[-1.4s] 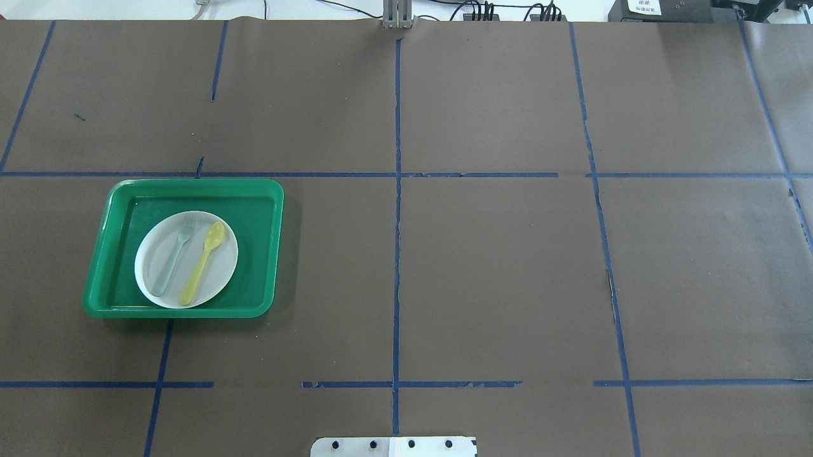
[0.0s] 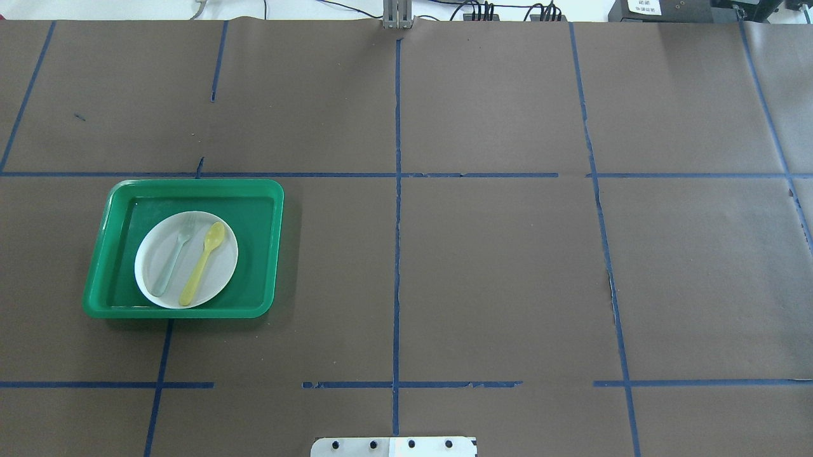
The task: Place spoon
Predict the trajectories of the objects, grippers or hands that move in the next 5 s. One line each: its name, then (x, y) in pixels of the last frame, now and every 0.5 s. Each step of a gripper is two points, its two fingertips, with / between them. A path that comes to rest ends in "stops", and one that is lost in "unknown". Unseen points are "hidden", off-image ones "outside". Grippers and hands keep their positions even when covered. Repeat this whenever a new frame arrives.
yellow plastic spoon: (205, 260) (205, 260) (205, 260) (205, 260) (205, 260) (204, 259) (202, 258) (221, 249) (246, 237) stops
black robot gripper: outside (117, 218)/(121, 210) (185, 248)/(191, 239) (197, 255)/(202, 245) (208, 262)/(214, 251) (209, 263)/(214, 253) (205, 261)/(210, 253) (223, 249)/(227, 244) (248, 234)/(254, 231) (249, 234)/(255, 231) (246, 232)/(261, 230)

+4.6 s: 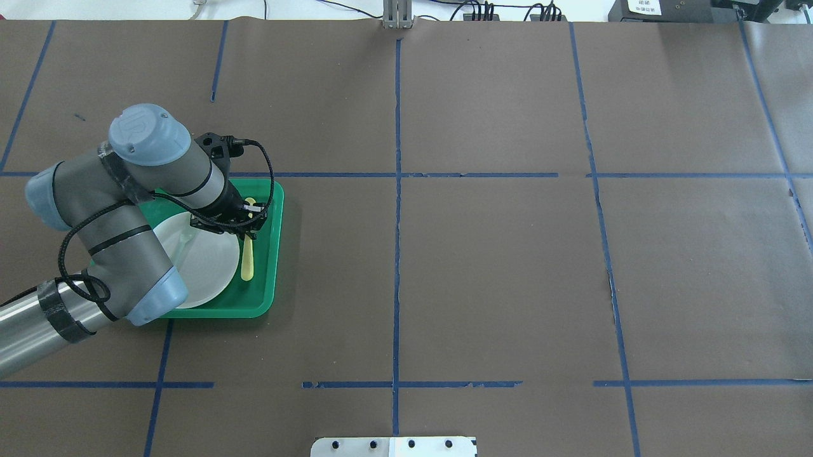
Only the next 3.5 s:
black robot gripper: (249, 234)/(255, 231) (246, 231)/(262, 230) (222, 178)/(236, 175) (73, 147)/(81, 141) outside outside outside outside

